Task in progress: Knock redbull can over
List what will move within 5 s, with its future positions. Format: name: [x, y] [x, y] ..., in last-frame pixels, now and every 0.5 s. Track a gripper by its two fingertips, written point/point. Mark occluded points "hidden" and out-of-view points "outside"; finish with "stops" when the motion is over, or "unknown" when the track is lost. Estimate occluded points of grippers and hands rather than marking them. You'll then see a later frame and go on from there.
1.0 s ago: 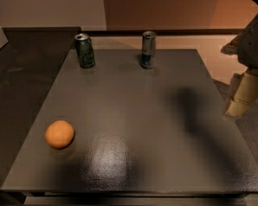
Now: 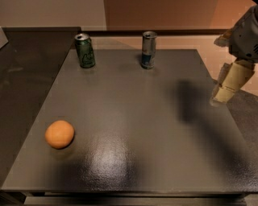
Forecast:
robot gripper: [216, 103]/[216, 42] [200, 86]/[207, 33] [185, 70]/[196, 25] [175, 66]/[187, 25] [165, 62]/[178, 25] [157, 59]/[170, 26] [152, 58]/[164, 29] [149, 56]/[161, 31] [146, 51]/[152, 37] [146, 49]/[151, 39] [149, 48]/[154, 39]

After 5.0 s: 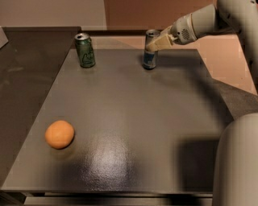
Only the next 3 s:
silver and blue Red Bull can: [151, 49] [159, 51] [166, 53] [170, 55] [173, 58] [170, 63] [163, 73]
robot gripper: [149, 48]/[154, 39] [156, 50]/[160, 40] [162, 52]/[166, 41] [167, 56]/[169, 45] [168, 61]/[169, 49] [167, 67]/[168, 53] [166, 76]/[167, 56]

